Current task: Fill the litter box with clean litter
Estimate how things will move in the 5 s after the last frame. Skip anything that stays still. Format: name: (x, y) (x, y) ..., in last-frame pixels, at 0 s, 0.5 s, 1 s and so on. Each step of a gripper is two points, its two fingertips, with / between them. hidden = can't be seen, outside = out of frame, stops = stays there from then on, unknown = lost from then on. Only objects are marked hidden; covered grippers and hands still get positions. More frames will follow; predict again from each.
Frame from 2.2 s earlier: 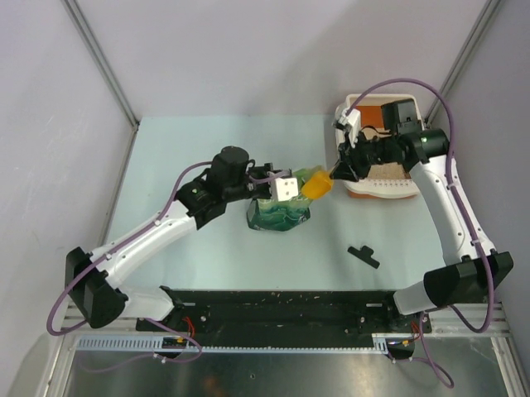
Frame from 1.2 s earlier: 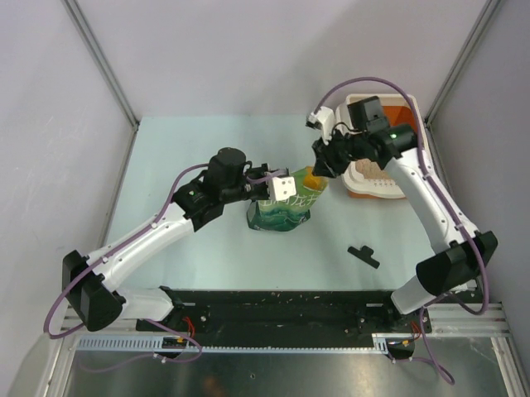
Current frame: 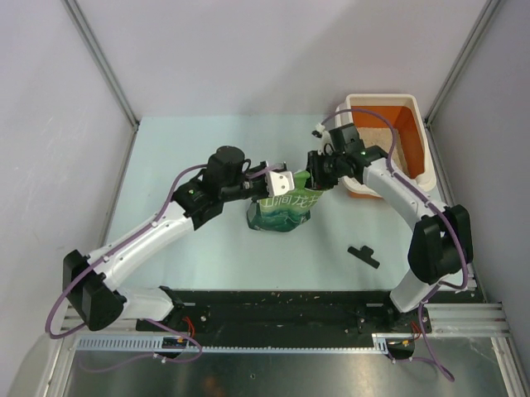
yellow plastic scoop: hidden (315, 174) (329, 174) (340, 177) (341, 180) (336, 175) (337, 174) (351, 169) (391, 147) (417, 140) (410, 138)
robot's left gripper: (285, 180)/(285, 180) (285, 178)/(285, 178) (281, 175)/(281, 175) (284, 177)/(284, 177) (284, 177)/(284, 177) (284, 175)/(284, 175) (283, 174)/(283, 174) (284, 172)/(284, 172) stops
robot's right gripper: (300, 190)/(305, 190) (308, 175)/(310, 178) (339, 164)/(340, 167) (356, 171)/(356, 174) (359, 173)/(359, 177) (354, 166)/(353, 170) (352, 166)/(352, 170) (373, 163)/(371, 167) (412, 145)/(410, 150) (432, 139)/(433, 143) (402, 136)/(409, 136)

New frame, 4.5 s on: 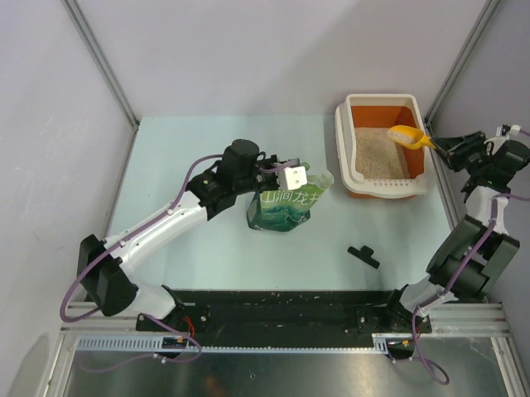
yellow plastic scoop: (417, 140) (410, 138) (372, 136) (340, 172) (330, 172) (320, 174) hidden hidden (311, 176) (333, 171) (335, 173)
robot's right gripper: (432, 139)/(433, 143) (402, 136)/(409, 136) (376, 132)/(382, 128) (346, 174)/(349, 169) (334, 169)/(337, 163) (317, 174)/(322, 170) (304, 185)/(310, 184) (296, 188)/(301, 187) (311, 171)/(313, 174) (345, 161)/(346, 165) (347, 166)/(347, 170)

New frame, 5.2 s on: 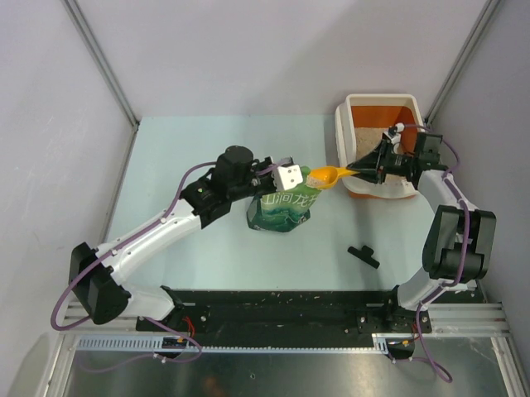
yellow plastic scoop: (335, 175) (334, 178) (337, 175) (345, 173) (360, 177) (383, 177) (402, 176) (406, 172) (402, 174) (399, 176) (398, 175)
robot's left gripper: (284, 171)/(284, 171) (283, 172)/(283, 172) (284, 171)/(284, 171) (283, 170)/(283, 170) (283, 169)/(283, 169) (283, 170)/(283, 170) (284, 172)/(284, 172) (284, 175)/(284, 175) (285, 179)/(285, 179) (287, 180)/(287, 183) (286, 177)/(287, 188)
robot's right gripper: (346, 168)/(347, 172) (333, 175)/(333, 178) (351, 166)/(350, 170) (360, 167)/(359, 171) (378, 177)/(377, 181) (407, 183)/(406, 186) (423, 175)/(423, 178) (428, 169)/(427, 172) (423, 172)/(423, 174) (421, 173)/(420, 175) (418, 172)/(418, 174)

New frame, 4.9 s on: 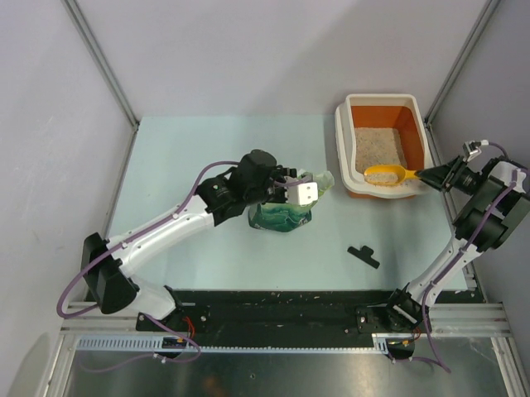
yellow plastic scoop: (397, 175) (399, 174) (401, 172) (402, 171) (402, 170) (403, 166) (405, 164) (403, 164) (408, 158) (404, 169) (389, 206)
robot's left gripper: (286, 177)/(287, 187) (297, 156)/(300, 187) (308, 152)/(311, 185) (308, 152)/(311, 185) (305, 155)/(308, 189) (305, 156)/(307, 190) (305, 157)/(307, 190) (304, 159)/(306, 192) (301, 148)/(305, 180) stops
robot's right gripper: (417, 173)/(417, 174) (419, 172)/(419, 174) (421, 170)/(421, 171) (421, 170)/(422, 170) (418, 169)/(420, 168) (418, 168)/(420, 167) (422, 161)/(424, 158) (414, 164)/(417, 161) (405, 145)/(411, 140) (414, 167)/(420, 167) (402, 197)/(405, 199)

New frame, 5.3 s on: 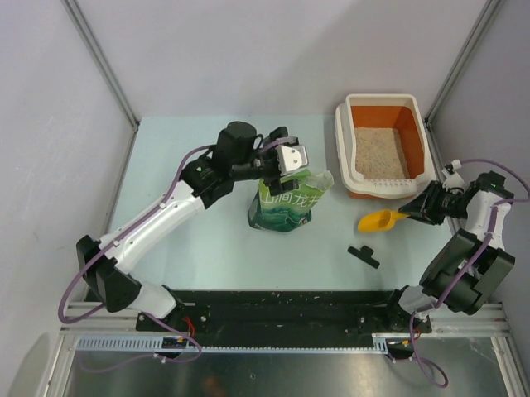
yellow plastic scoop: (389, 218) (387, 223) (382, 220) (379, 220) (400, 228) stops
robot's left gripper: (294, 148)/(301, 180) (288, 149)/(297, 181) (283, 147)/(293, 178) (291, 161)/(297, 187) (296, 175)/(297, 182) (293, 175)/(293, 175) (272, 173)/(272, 173) stops
robot's right gripper: (400, 210)/(403, 213) (399, 215)/(406, 222) (395, 208)/(413, 213) (391, 203)/(412, 203) (394, 189)/(421, 189) (340, 195)/(354, 182) (317, 195)/(327, 179) (304, 198)/(312, 181) (317, 195)/(327, 179) (311, 175)/(329, 169) (315, 181)/(321, 179)

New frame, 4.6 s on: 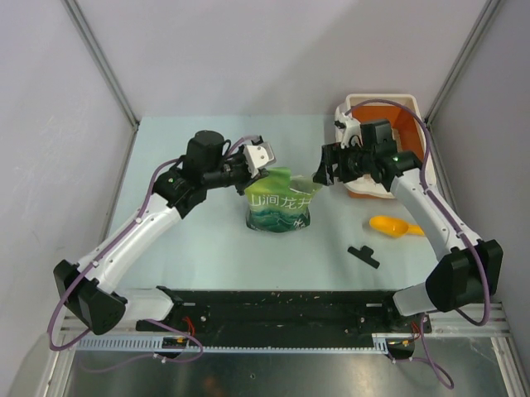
robot's left gripper: (268, 172)/(268, 172) (269, 173)/(269, 173) (269, 172)/(269, 172) (268, 172)/(268, 172) (268, 172)/(268, 172) (267, 173)/(267, 173) (267, 171)/(268, 172) (262, 113)/(269, 124) (286, 143)/(286, 143) (306, 170)/(306, 170) (302, 174)/(302, 174)
robot's right gripper: (314, 179)/(332, 174) (313, 174)/(313, 174) (318, 163)/(330, 160) (321, 205)/(327, 188) (308, 197)/(313, 180) (302, 195)/(307, 180) (302, 188)/(303, 184) (304, 183)/(304, 183) (307, 183)/(307, 183) (311, 181)/(312, 179) (310, 183)/(316, 172)

